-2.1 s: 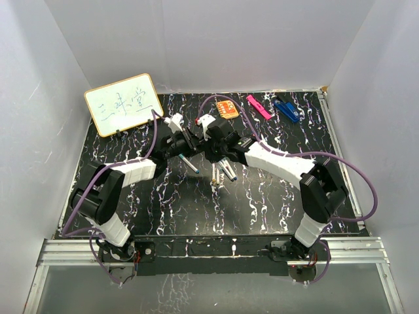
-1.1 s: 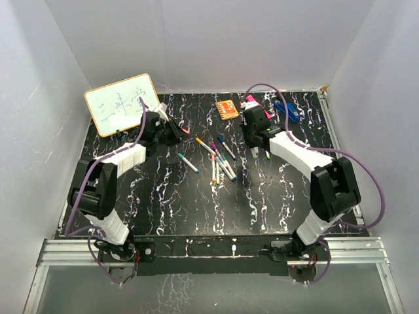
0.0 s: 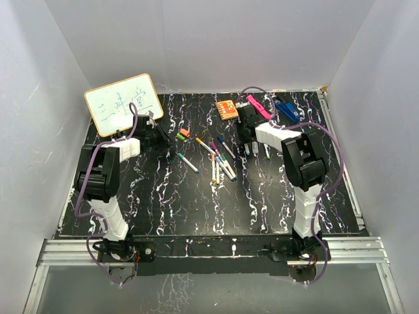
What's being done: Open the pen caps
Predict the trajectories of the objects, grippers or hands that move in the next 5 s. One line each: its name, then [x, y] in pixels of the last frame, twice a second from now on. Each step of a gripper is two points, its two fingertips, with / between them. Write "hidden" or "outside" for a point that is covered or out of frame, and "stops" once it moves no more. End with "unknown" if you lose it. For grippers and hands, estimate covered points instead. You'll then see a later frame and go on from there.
light blue pen cap: [172, 145] [174, 144] [179, 141] [181, 139] [181, 139] hidden hidden [181, 139] hidden hidden hidden
white and teal pen: [189, 164] [189, 164] [189, 164] [189, 164] [189, 164] [189, 164] [188, 161] [193, 155] [196, 152] stops
teal pen cap: [181, 156] [181, 156] [181, 156] [181, 156] [181, 156] [181, 156] [181, 154] [185, 147] [187, 142] hidden hidden
robot's left gripper: [173, 144]/[175, 143] [175, 143]/[176, 142] [175, 142]/[178, 140] [172, 144]/[178, 139] [152, 133]/[165, 121] [147, 137]/[161, 125] [145, 138]/[160, 126] [165, 146]/[176, 136] [181, 147]/[190, 137] [185, 141]/[190, 134] [188, 138]/[190, 134]
robot's right gripper: [242, 141]/[246, 140] [239, 138]/[250, 136] [230, 135]/[243, 132] [203, 162]/[214, 155] [193, 169]/[203, 161] [191, 172]/[199, 165] [193, 169]/[195, 167] [196, 158]/[198, 156] stops

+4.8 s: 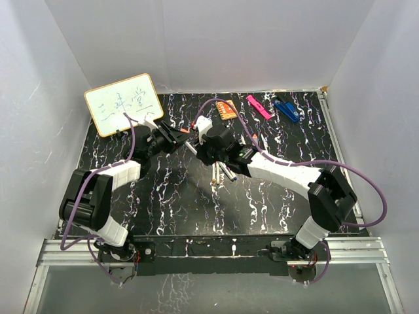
white and teal pen: [194, 150] [194, 151] [199, 157] [203, 157] [204, 156] [214, 162] [236, 160] [253, 148] [257, 148] [260, 149] [262, 152]
teal pen cap: hidden hidden hidden hidden hidden hidden [178, 135] [175, 150] [182, 147] [186, 143] [186, 143]
robot's left gripper: [186, 139]/[190, 134] [189, 137]/[190, 135] [192, 137]/[193, 136] [201, 141]/[202, 140] [201, 141]/[202, 140] [181, 120]/[182, 119] [178, 135]/[179, 133] [176, 149]/[178, 148] [175, 146]/[178, 143] [170, 146]/[174, 141] [159, 133]/[169, 122]
robot's right gripper: [198, 155]/[199, 153] [197, 155]/[199, 154] [191, 162]/[205, 151] [192, 158]/[200, 151] [197, 154]/[199, 152] [210, 166]/[212, 164] [236, 150]/[239, 149] [249, 141]/[252, 141] [253, 140]/[256, 139] [256, 142]/[259, 142] [259, 147]/[262, 147]

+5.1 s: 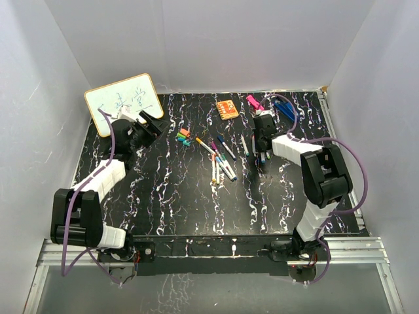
white and teal pen: [262, 153] [278, 147] [276, 147] [273, 147] [273, 147] hidden hidden hidden hidden hidden [273, 147]
white and dark blue pen: [227, 148] [227, 148] [227, 148] [227, 148] [227, 148] [227, 148] [227, 149] [227, 149] [221, 150] [211, 151] [203, 152]
dark blue pen cap: [221, 139] [221, 139] [221, 139] [221, 139] [221, 139] [221, 139] hidden hidden hidden hidden [195, 142]
robot's left gripper: [159, 133]/[168, 123] [159, 135]/[169, 124] [159, 134]/[169, 124] [159, 136]/[169, 125] [160, 135]/[171, 123] [161, 133]/[171, 121] [162, 133]/[172, 122] [163, 133]/[172, 122] [169, 137]/[177, 126] [188, 141]/[197, 131] [194, 142]/[200, 135]
robot's right gripper: [261, 147]/[264, 147] [277, 142]/[280, 142] [274, 141]/[277, 141] [270, 140]/[277, 141] [255, 123]/[271, 122] [225, 147]/[238, 144] [223, 152]/[233, 148] [227, 150]/[230, 149] [229, 149]/[231, 148] [209, 146]/[211, 146] [201, 152]/[203, 151]

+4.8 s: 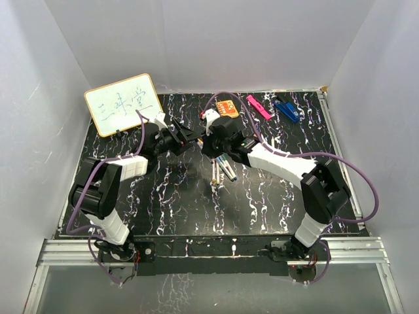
white and dark blue pen: [206, 152] [204, 152] [205, 154] [206, 155] [207, 155] [220, 160] [234, 156] [241, 147] stops
dark blue pen cap: [198, 141] [196, 142] [197, 142] [198, 143] [199, 144] [188, 133] [177, 134] [172, 148] [172, 153] [177, 149] [183, 144]
robot's left gripper: [193, 144]/[200, 134] [196, 138]/[198, 135] [198, 136]/[199, 136] [201, 138]/[202, 137] [200, 137]/[201, 136] [180, 114]/[181, 113] [178, 134]/[179, 133] [172, 144]/[173, 143] [172, 152]/[174, 150] [175, 147]/[177, 145] [174, 145]/[179, 140]
robot's right gripper: [203, 150]/[205, 149] [201, 153]/[203, 152] [200, 154]/[204, 151] [198, 154]/[204, 150] [201, 153]/[203, 152] [219, 172]/[221, 171] [233, 147]/[235, 147] [240, 147]/[242, 146] [238, 142]/[240, 142] [233, 142]/[240, 140] [227, 133]/[238, 130]

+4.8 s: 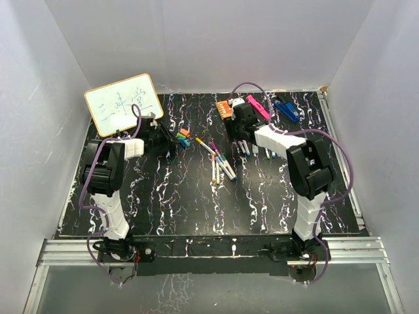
white and purple pen: [219, 154] [219, 154] [219, 154] [220, 154] [220, 153] [218, 147] [213, 140] [211, 149] [209, 151] stops
purple pen cap: [213, 146] [213, 146] hidden hidden hidden [212, 138] [205, 128] [203, 137] [201, 141] hidden [201, 141]
white pen with green cap: [228, 166] [228, 166] [228, 166] [229, 166] [232, 165] [237, 164] stops
robot's left gripper: [174, 145]/[178, 141] [167, 146]/[175, 139] [157, 138]/[170, 127] [158, 140]/[170, 128] [158, 141]/[171, 130] [168, 145]/[178, 133] [191, 143]/[201, 132] [197, 139]/[207, 129] [205, 137]/[209, 132] stops
robot's right gripper: [229, 137]/[240, 134] [217, 141]/[227, 137] [217, 154]/[227, 149] [217, 152]/[225, 148] [219, 150]/[221, 149] [215, 143]/[217, 142] [207, 135]/[209, 134] [205, 142]/[207, 141] [202, 144]/[204, 142] [203, 143]/[205, 142] [200, 146]/[209, 141]

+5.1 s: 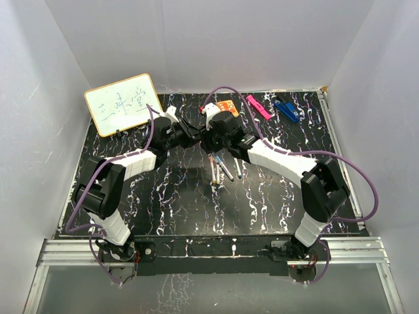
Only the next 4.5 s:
white and purple pen: [209, 152] [210, 152] [229, 176] [234, 155] [238, 147] stops
purple pen cap: [201, 141] [201, 141] [183, 123] [178, 136] [172, 146] [171, 153] [173, 154] [175, 151] [178, 148] [178, 147]
robot's left gripper: [207, 135]/[208, 134] [205, 136]/[206, 134] [186, 117]/[187, 115] [183, 135]/[184, 134] [173, 142]/[175, 141] [173, 150]/[175, 148] [174, 151]/[176, 149] [175, 149]/[177, 147] [175, 148]/[179, 143] [162, 146]/[174, 134]
robot's right gripper: [202, 145]/[208, 142] [204, 146]/[205, 145] [222, 167]/[224, 166] [227, 144]/[229, 143] [235, 140]/[237, 139] [231, 140]/[233, 139] [229, 141]/[230, 140] [223, 141]/[233, 136] [223, 141]/[235, 137] [228, 162]/[240, 158]

